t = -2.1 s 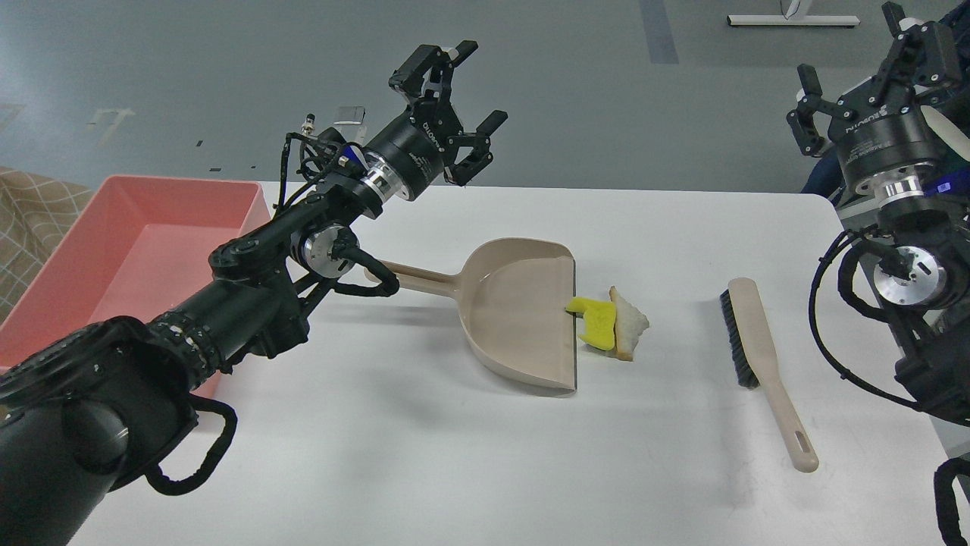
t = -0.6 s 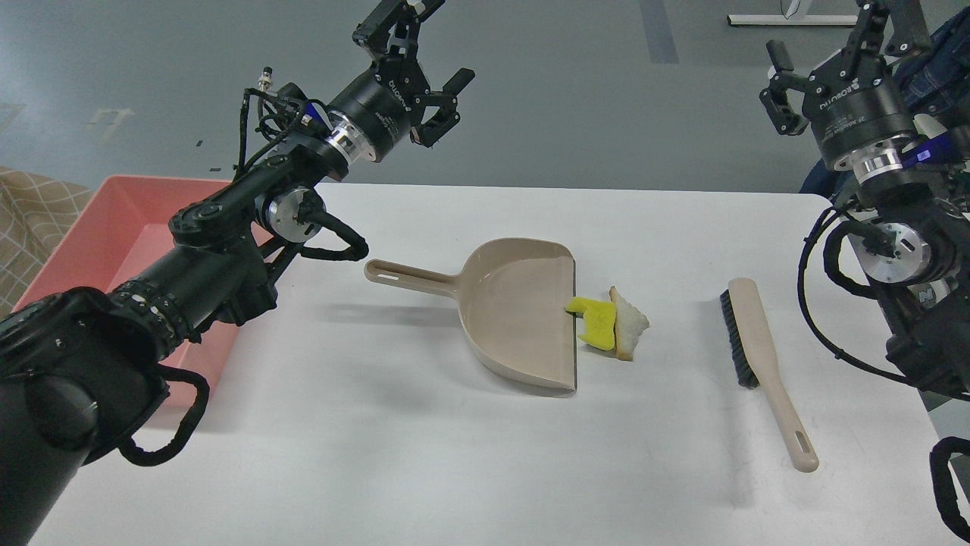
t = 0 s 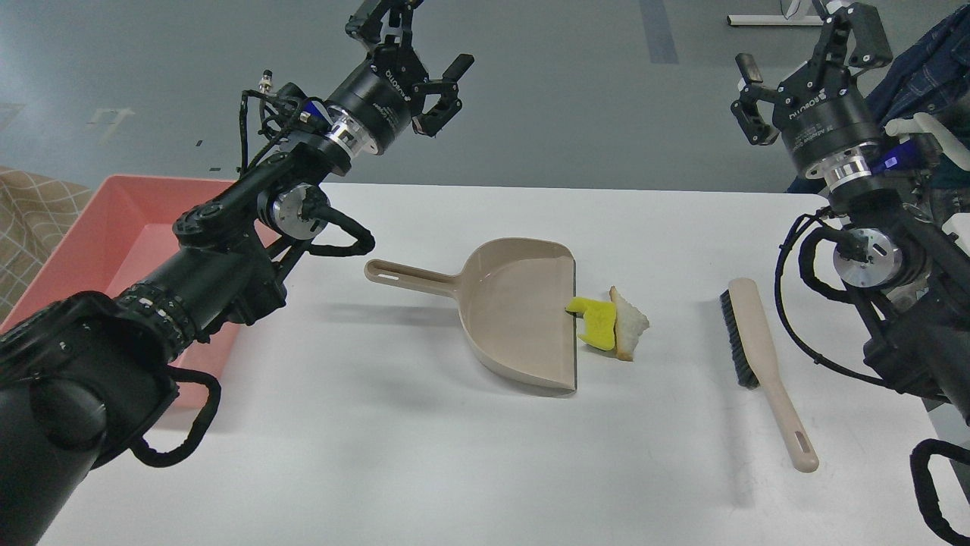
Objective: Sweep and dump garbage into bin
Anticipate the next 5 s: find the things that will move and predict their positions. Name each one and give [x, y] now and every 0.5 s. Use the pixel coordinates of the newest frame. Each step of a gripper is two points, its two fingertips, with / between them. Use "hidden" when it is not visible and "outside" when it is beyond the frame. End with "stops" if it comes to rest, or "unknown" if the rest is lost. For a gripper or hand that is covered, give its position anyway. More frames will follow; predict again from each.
robot's left gripper: outside/[467, 56] outside/[479, 59] [420, 49]/[421, 116] [401, 221]/[375, 243] [434, 281]/[402, 299] [423, 290]/[392, 310] [418, 285]/[387, 306] [413, 277]/[383, 299] [407, 261]/[380, 282] [419, 260]/[393, 279] [426, 262]/[404, 279]

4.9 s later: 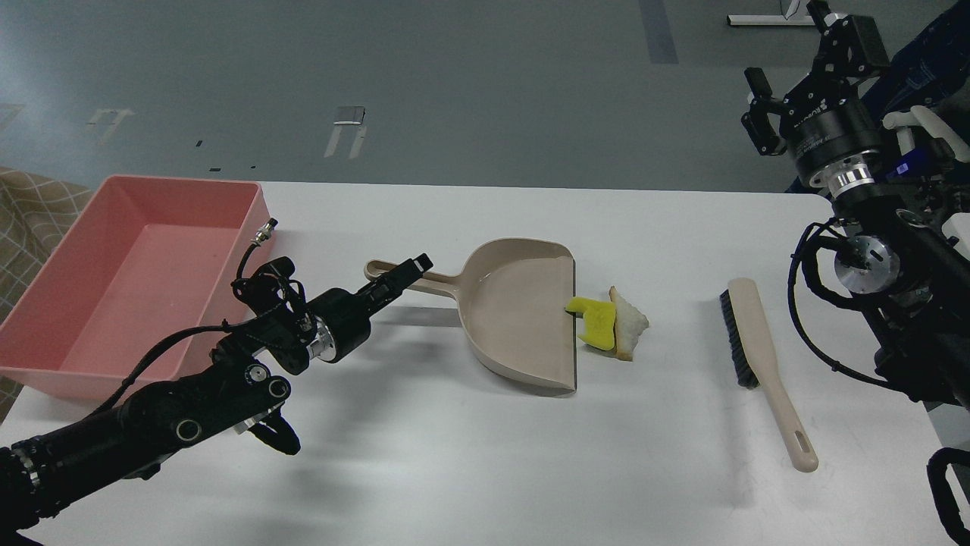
beige dustpan: [506, 309] [506, 308] [508, 306] [494, 284] [485, 273] [487, 271] [487, 280] [490, 288] [499, 301] stops
robot's left gripper: [426, 262]/[403, 279] [425, 261]/[407, 275] [421, 269]/[421, 269] [407, 259]/[407, 259] [399, 236]/[399, 236] [400, 221]/[400, 221] [406, 231]/[406, 231] [411, 244]/[411, 244] [421, 270]/[421, 270] stops
robot's right gripper: [816, 6]/[755, 67] [816, 5]/[755, 66] [816, 7]/[755, 69] [813, 7]/[752, 68] [817, 4]/[755, 66] [807, 21]/[765, 87] [868, 169]/[886, 213] [880, 335]/[928, 358] [860, 376]/[912, 394] [810, 384]/[859, 402] [780, 393]/[823, 408]

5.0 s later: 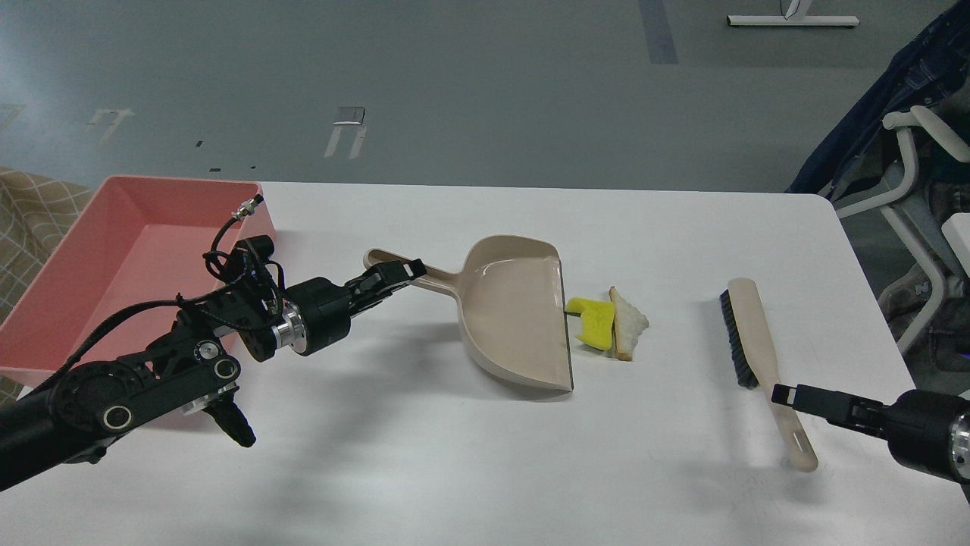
beige dustpan: [502, 308] [502, 308] [500, 306] [499, 306] [499, 305] [501, 306] [504, 308] [505, 308] [505, 308] [499, 299] [487, 222]
beige hand brush: [761, 362] [761, 362] [761, 362] [760, 361] [757, 357] [727, 351] [685, 349] [633, 324] [576, 292] [655, 236] [730, 287]
yellow sponge piece: [594, 322] [594, 322] [594, 322] [594, 322] [594, 322] [594, 322] [594, 322] [558, 325] [503, 317] [499, 307] [488, 232]
triangular bread piece: [627, 323] [627, 323] [627, 323] [627, 323] [627, 323] [627, 323] [626, 323] [588, 317] [536, 302] [534, 293] [519, 214]
robot's left gripper: [416, 273]/[416, 273] [416, 271]/[416, 271] [414, 270]/[414, 270] [414, 268]/[414, 268] [413, 267]/[413, 267] [418, 272]/[418, 272] [421, 274]/[421, 274] [421, 272]/[421, 272] [421, 273]/[421, 273] [414, 259]/[414, 259] [386, 204]/[386, 204]
robot's right gripper: [776, 395]/[818, 410] [757, 402]/[790, 413] [760, 400]/[791, 410] [769, 410]/[771, 410] [773, 404]/[773, 404] [754, 396]/[754, 396] [710, 399]/[710, 399] [640, 384]/[640, 384] [592, 345]/[592, 345] [670, 290]/[670, 290] [744, 335]/[744, 335]

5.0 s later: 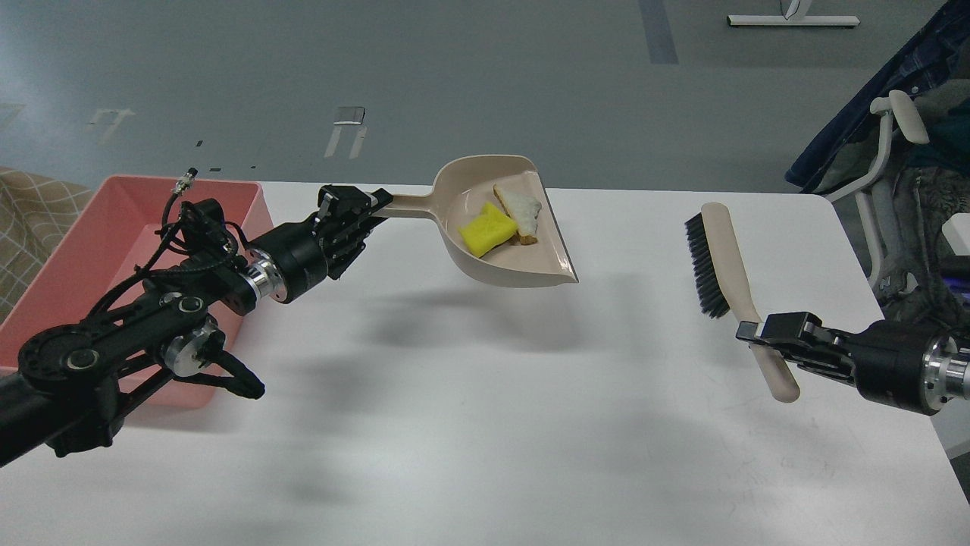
beige dustpan: [487, 220] [404, 151] [290, 117] [205, 153] [120, 189] [64, 203] [55, 199] [90, 87] [303, 112] [434, 208] [489, 275]
beige hand brush: [732, 288] [731, 309] [729, 318] [722, 323] [715, 328] [708, 331] [702, 332] [702, 332] [713, 336] [728, 348] [729, 354]
yellow sponge piece: [488, 231] [405, 162] [295, 133] [217, 172] [139, 211] [112, 236] [151, 278] [162, 328] [164, 335] [164, 335] hidden
triangular bread piece: [518, 212] [442, 142] [337, 109] [258, 149] [180, 188] [157, 214] [201, 252] [212, 250] [214, 250] hidden hidden
robot's left gripper: [385, 202]/[385, 202] [299, 125]/[299, 125] [163, 113]/[163, 113] [8, 140]/[8, 140] outside outside outside outside [168, 78]/[168, 78] [341, 188]/[341, 188] [400, 245]/[400, 245]
robot's right gripper: [744, 336]/[744, 336] [745, 363]/[745, 363] [742, 366]/[742, 366] [740, 368]/[740, 368] [729, 371]/[729, 371] [716, 378]/[716, 378] [715, 378]/[715, 378] [715, 379]/[715, 379] [721, 381]/[721, 381] [743, 396]/[743, 396] [743, 402]/[743, 402]

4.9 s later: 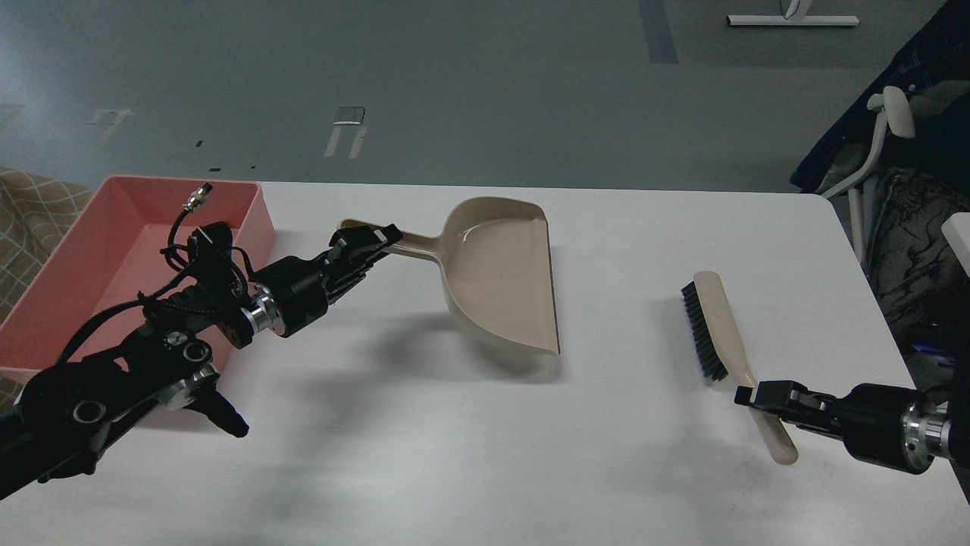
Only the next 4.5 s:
beige dustpan: [487, 270] [499, 299] stops
beige hand brush: [729, 353] [729, 355] [726, 357] [724, 358] [724, 360] [722, 362] [709, 369] stops
robot's left gripper: [394, 238]/[394, 238] [410, 268]/[410, 268] [415, 268]/[407, 280] [412, 261]/[391, 295] [402, 295]/[380, 329] [384, 302]/[361, 335] [380, 300]/[357, 333] [355, 313]/[331, 345] [232, 64]/[242, 123] outside
robot's right gripper: [743, 401]/[743, 401] [742, 402]/[742, 402] [740, 405]/[740, 405] [737, 404]/[737, 404] [737, 406]/[737, 406] [730, 402]/[747, 412] [733, 400]/[768, 421] [787, 389]/[834, 415] [898, 121]/[903, 179] outside

